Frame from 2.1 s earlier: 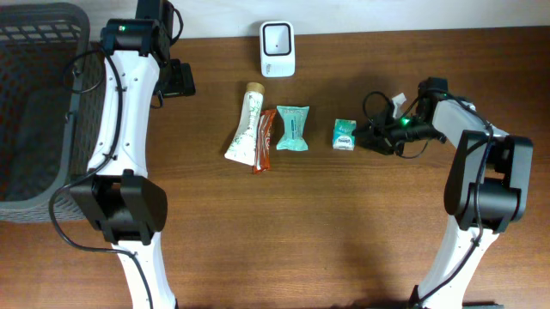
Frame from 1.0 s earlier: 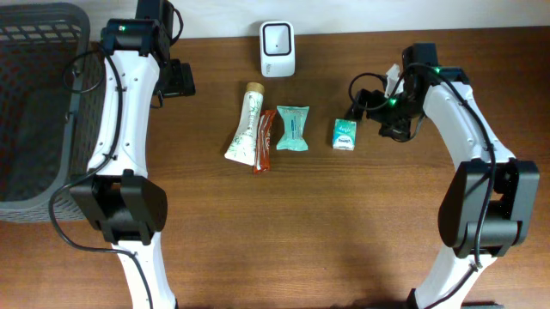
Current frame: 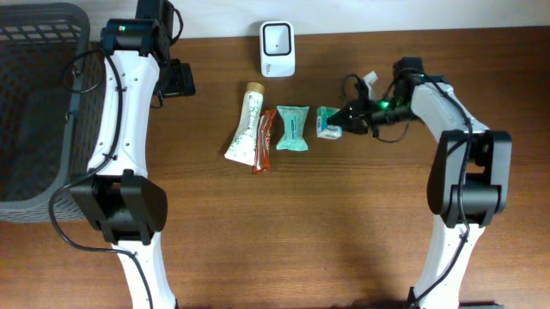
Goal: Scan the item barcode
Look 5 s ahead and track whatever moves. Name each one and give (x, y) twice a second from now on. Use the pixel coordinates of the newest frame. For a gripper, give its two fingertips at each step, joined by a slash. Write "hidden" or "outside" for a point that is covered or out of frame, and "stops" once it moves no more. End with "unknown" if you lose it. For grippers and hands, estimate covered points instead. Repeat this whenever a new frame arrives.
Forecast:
small green tissue pack: (329, 123) (303, 103) hidden hidden (517, 108) stops
teal pouch: (292, 128) (292, 128) (292, 128) (292, 128) (292, 128) (292, 128) (293, 130) (299, 128) (266, 127) hidden hidden
robot's right gripper: (329, 124)/(329, 124) (309, 59)/(309, 59) (297, 32)/(297, 32) (502, 96)/(534, 105) (396, 91)/(426, 107) (273, 121)/(306, 119) (278, 129)/(301, 127) (290, 132)/(293, 133) (261, 126)/(261, 127) (255, 148)/(255, 148) (278, 145)/(279, 145)

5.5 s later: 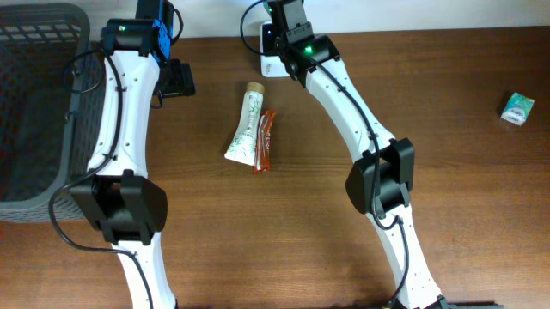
small green tissue pack: (517, 108) (517, 108) hidden hidden hidden (530, 112) stops
red snack bar: (264, 141) (264, 141) (267, 140) (280, 137) (294, 135) (318, 121) (333, 128) (333, 140) (333, 140) (331, 142) (340, 136)
robot's right gripper: (278, 29)/(280, 29) (391, 58)/(392, 58) (465, 87)/(496, 108) (280, 116)/(309, 118) (265, 143)/(267, 143) (351, 127)/(351, 127) (289, 140)/(318, 136) (319, 112)/(358, 112) (343, 123)/(380, 125) (322, 137)/(341, 137) (311, 53)/(311, 53)

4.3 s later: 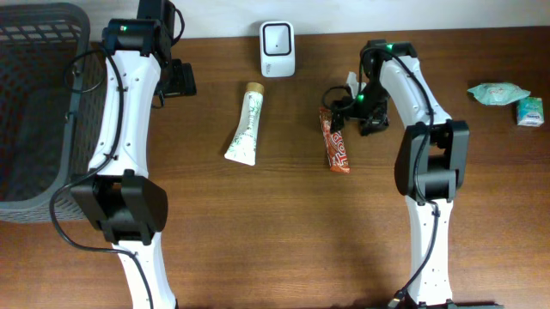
red snack bar: (333, 140) (327, 144) (359, 123) (391, 101) (452, 115) (506, 134) (506, 134) (506, 134) (512, 137) (523, 141) (527, 143)
white tube with gold cap: (246, 125) (246, 125) (246, 125) (246, 125) (246, 125) (249, 119) (264, 90) (279, 60) (350, 73) (459, 115) (504, 130)
robot's right gripper: (332, 132)/(361, 134) (324, 135)/(324, 135) (296, 32)/(296, 32) (345, 69)/(345, 69) (487, 99)/(519, 122) (269, 95)/(300, 103) (257, 122)/(257, 122) (297, 31)/(298, 31) (283, 19)/(283, 19) (494, 93)/(494, 93) (525, 68)/outside

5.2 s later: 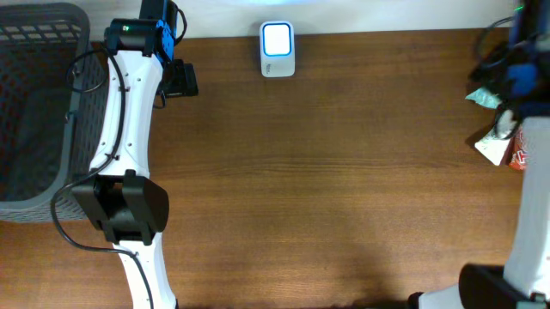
robot's left gripper: (140, 94)/(185, 89) (140, 94)/(185, 89) (140, 94)/(185, 89) (140, 94)/(185, 89) (140, 94)/(185, 89) (140, 94)/(185, 89) (140, 94)/(185, 89) (140, 98)/(185, 93) (167, 129)/(213, 128) (146, 194)/(194, 194) (132, 190)/(182, 188)
robot's right gripper: (490, 76)/(538, 112) (417, 162)/(479, 173) (426, 191)/(483, 195) (383, 190)/(432, 178) (377, 191)/(423, 181) (383, 189)/(428, 183) stops

